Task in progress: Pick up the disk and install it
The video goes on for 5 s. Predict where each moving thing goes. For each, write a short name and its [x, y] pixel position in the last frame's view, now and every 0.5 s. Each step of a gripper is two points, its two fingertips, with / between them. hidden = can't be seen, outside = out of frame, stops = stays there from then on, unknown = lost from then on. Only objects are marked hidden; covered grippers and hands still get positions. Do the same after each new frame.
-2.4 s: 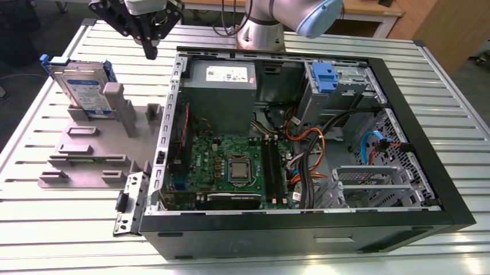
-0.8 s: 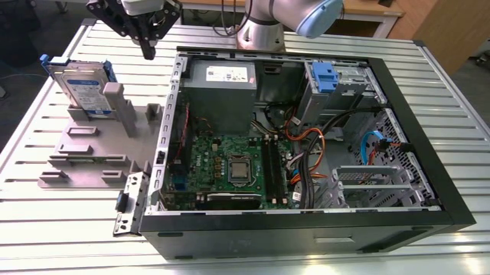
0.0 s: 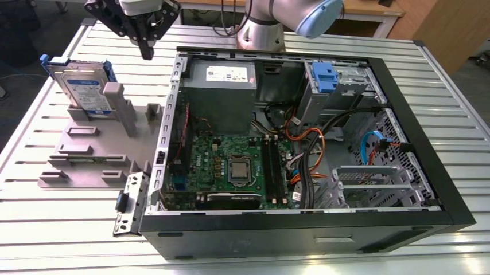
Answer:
gripper: [152, 57]/[152, 57] [151, 57]/[151, 57] [148, 57]/[147, 57] [147, 57]/[146, 57] [144, 57]/[144, 57] [142, 56]/[142, 56] [141, 55]/[141, 55] [141, 54]/[141, 54] [140, 54]/[140, 54] [140, 54]/[139, 53] [136, 53]/[136, 53]

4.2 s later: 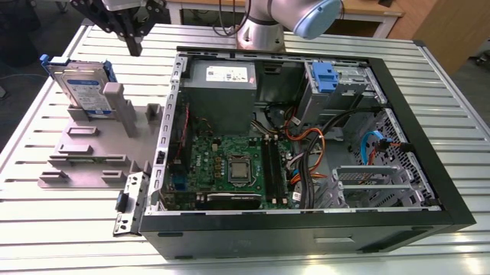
gripper: [140, 54]/[140, 54] [139, 53]/[138, 53] [136, 53]/[136, 53] [135, 53]/[135, 53] [134, 53]/[134, 53] [134, 53]/[133, 53] [133, 53]/[132, 53] [129, 53]/[129, 53] stops

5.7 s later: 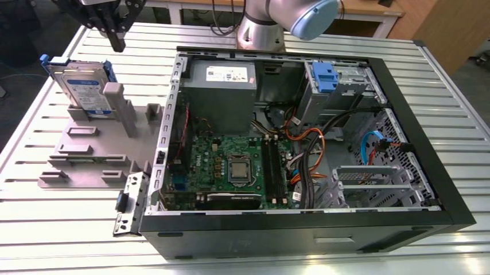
gripper: [124, 50]/[123, 50] [121, 48]/[121, 48] [118, 47]/[118, 47] [112, 46]/[112, 46] [101, 45]/[100, 45] [88, 45]/[88, 45] [77, 45]/[76, 45] [68, 44]/[68, 44] [62, 44]/[62, 44] [56, 44]/[56, 44] [52, 44]/[51, 44]

